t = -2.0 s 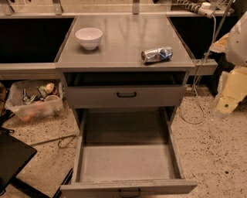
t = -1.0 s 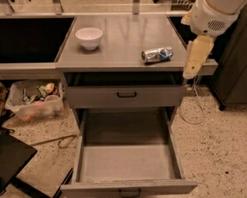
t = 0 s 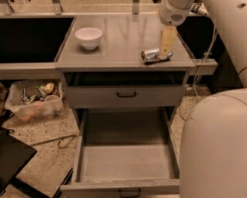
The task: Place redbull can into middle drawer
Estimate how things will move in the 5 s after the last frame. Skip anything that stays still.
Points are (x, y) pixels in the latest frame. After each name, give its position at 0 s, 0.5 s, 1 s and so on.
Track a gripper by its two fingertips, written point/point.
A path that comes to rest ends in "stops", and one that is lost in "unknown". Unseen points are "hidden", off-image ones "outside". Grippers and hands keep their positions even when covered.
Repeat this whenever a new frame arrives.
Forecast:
silver and blue Red Bull can: (157, 55) (157, 55) (157, 55) (157, 55) (157, 55) (157, 55) (157, 55) (156, 55) (153, 54) (149, 52) (149, 43)
robot gripper with yellow fingers: (162, 58)/(162, 44) (161, 57)/(161, 43) (161, 57)/(161, 43) (161, 61)/(160, 46) (162, 66)/(162, 49) (161, 69)/(160, 49) (160, 68)/(158, 49) (158, 62)/(157, 49) (154, 59)/(154, 48) (149, 57)/(150, 46) (150, 49)/(151, 38)

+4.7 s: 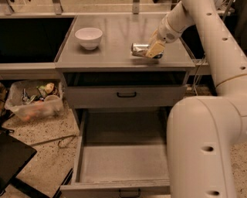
silver and blue Red Bull can: (147, 51) (149, 46) (148, 56) (147, 64) (145, 73) (129, 95) (118, 111) (118, 116) (116, 131) (109, 142) (106, 136)
robot gripper with yellow fingers: (148, 56)/(148, 46) (150, 52)/(150, 41) (149, 62)/(149, 49) (148, 71)/(148, 58) (147, 80)/(147, 67) (132, 103)/(131, 89) (120, 118)/(119, 105) (120, 123)/(119, 110) (118, 138)/(118, 125) (109, 148)/(111, 137) (105, 142)/(108, 133)

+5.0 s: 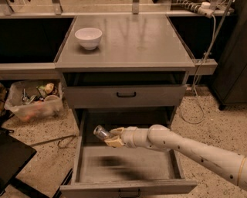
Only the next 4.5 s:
silver and blue Red Bull can: (106, 136) (108, 136) (113, 135) (116, 136) (116, 141) (114, 147) (112, 150) stops
robot gripper with yellow fingers: (105, 142)/(108, 133) (107, 141)/(110, 132) (112, 139)/(115, 131) (115, 141)/(118, 133) (115, 146)/(118, 138) (113, 151)/(117, 143) (110, 153)/(113, 145) (110, 153)/(114, 145) (110, 153)/(116, 143) (110, 154)/(117, 142)

